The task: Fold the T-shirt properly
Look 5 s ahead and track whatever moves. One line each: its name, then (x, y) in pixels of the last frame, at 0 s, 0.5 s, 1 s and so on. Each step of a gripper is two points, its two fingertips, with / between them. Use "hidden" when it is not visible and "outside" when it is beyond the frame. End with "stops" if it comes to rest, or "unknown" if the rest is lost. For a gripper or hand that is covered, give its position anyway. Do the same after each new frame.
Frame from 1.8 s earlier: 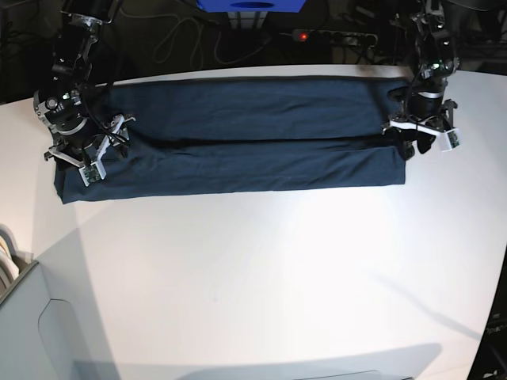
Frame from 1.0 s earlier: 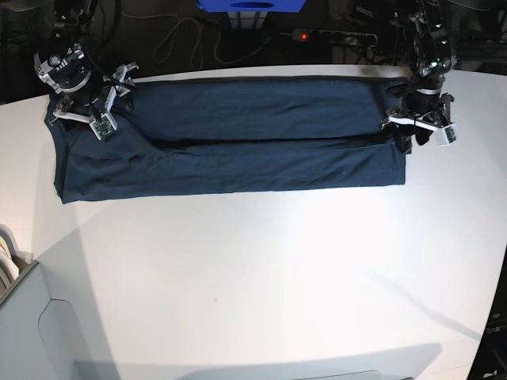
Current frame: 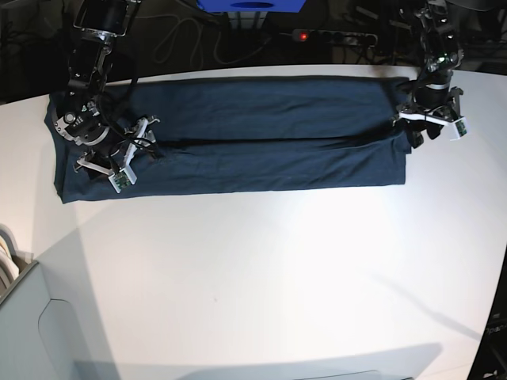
robot's left gripper: (440, 139)/(425, 147) (439, 131)/(424, 138) (439, 132)/(424, 139) (436, 128)/(421, 136) (437, 127)/(422, 134) (437, 127)/(422, 134) (437, 127)/(422, 134) (444, 125)/(430, 133) (445, 124)/(430, 132) (445, 129)/(431, 137) (446, 130)/(431, 138)
robot's right gripper: (147, 165)/(119, 179) (164, 153)/(136, 168) (179, 124)/(151, 144) (154, 159)/(124, 178) (154, 160)/(126, 176) (141, 165)/(138, 166) (147, 173)/(117, 189) (151, 164)/(124, 178) (138, 164)/(137, 165) (141, 142)/(140, 143) (151, 117)/(142, 123)

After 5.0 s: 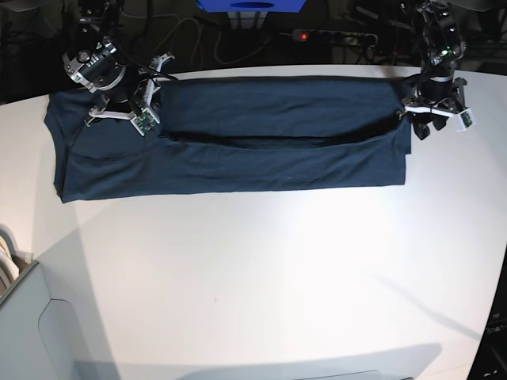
robot's left gripper: (446, 130)/(431, 138) (447, 130)/(432, 138) (451, 131)/(436, 139) (446, 128)/(431, 137) (446, 131)/(432, 140) (447, 136)/(433, 145) stops
robot's right gripper: (151, 117)/(142, 123) (134, 124)/(106, 140) (99, 132)/(80, 139) (93, 142)/(74, 147) (81, 146)/(52, 148) (90, 148)/(61, 152) (89, 146)/(74, 148) (103, 113)/(69, 125) (130, 83)/(98, 100) (126, 81)/(98, 95) (106, 96)/(105, 96)

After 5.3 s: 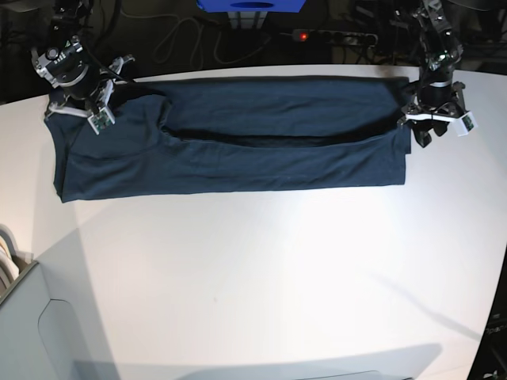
dark blue T-shirt: (228, 136) (228, 136) (228, 136) (228, 136) (228, 136) (228, 136) (227, 136) (224, 136) (196, 136) (181, 137) (176, 137)
robot's left gripper: (447, 135)/(433, 145) (448, 135)/(433, 145) (447, 133)/(433, 143) (446, 134)/(432, 143) (431, 133)/(411, 144) (425, 126)/(413, 134) (410, 132)/(402, 136) (409, 143)/(407, 144) (289, 154)/(286, 153) (224, 154)/(222, 153) (200, 155)/(198, 154)
robot's right gripper: (101, 119)/(100, 119) (96, 144)/(89, 148) (73, 156)/(45, 165) (113, 145)/(87, 154) stops

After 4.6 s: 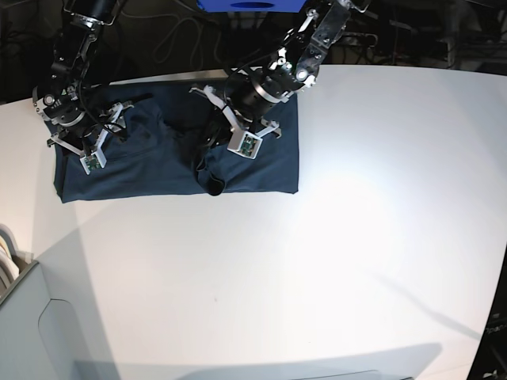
robot's left gripper: (215, 157)/(213, 156) (200, 156)/(198, 155) (200, 160)/(198, 159) (187, 166)/(166, 152) (261, 169)/(240, 162) (178, 138)/(160, 123) (207, 147)/(189, 131) (334, 172)/(315, 170) (347, 171)/(328, 171) (348, 169)/(329, 169) (350, 151)/(332, 152)
robot's right gripper: (115, 146)/(90, 155) (115, 146)/(90, 154) (115, 146)/(90, 154) (114, 145)/(89, 154) (113, 145)/(88, 154) (104, 152)/(78, 160) (74, 159)/(38, 161) (71, 165)/(37, 166) (70, 160)/(37, 161) (79, 162)/(57, 161) (73, 164)/(72, 164)

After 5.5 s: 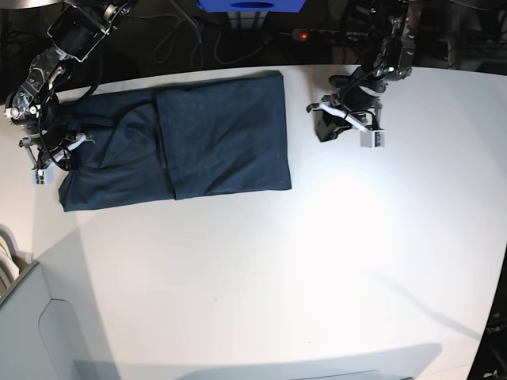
dark blue T-shirt: (174, 140) (175, 138) (181, 139) (198, 139) (214, 139) (231, 139) stops
robot's left gripper: (334, 149)/(334, 149) (331, 150)/(331, 150) (331, 154)/(331, 154) (308, 161)/(308, 161) (305, 168)/(305, 168) (305, 168)/(305, 168) (306, 165)/(306, 165) (308, 165)/(308, 165) (334, 162)/(334, 162) (354, 157)/(354, 157) (353, 157)/(353, 157)
robot's right gripper: (73, 164)/(72, 164) (70, 160)/(68, 160) (86, 174)/(84, 174) (152, 194)/(151, 196) (233, 180)/(232, 181) (261, 166)/(260, 168) (259, 167)/(258, 168) (257, 168)/(230, 198) (222, 165)/(194, 190) (211, 168)/(210, 169) (249, 138)/(248, 139)

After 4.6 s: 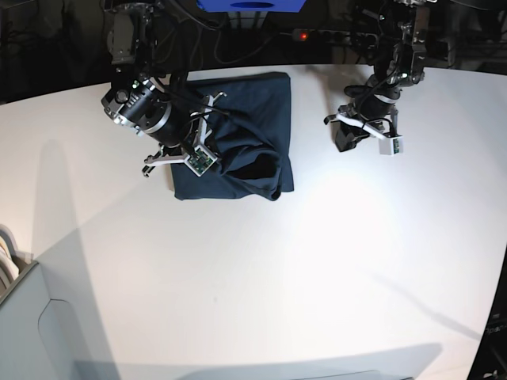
robot's left gripper: (353, 156)/(353, 156) (353, 156)/(353, 156) (352, 151)/(352, 151) (356, 157)/(356, 157) (379, 150)/(379, 150) (378, 154)/(378, 154) (378, 144)/(375, 144) (376, 144)/(373, 144) (376, 144)/(373, 144) (336, 151)/(317, 154) (322, 149)/(296, 153)
robot's right gripper: (210, 167)/(209, 167) (256, 135)/(255, 136) (267, 108)/(250, 136) (259, 114)/(240, 143) (295, 78)/(283, 107) (261, 137)/(240, 166) (271, 173)/(251, 199) (285, 167)/(266, 191) (306, 159)/(290, 187) (197, 213)/(170, 235) (154, 193)/(126, 211)

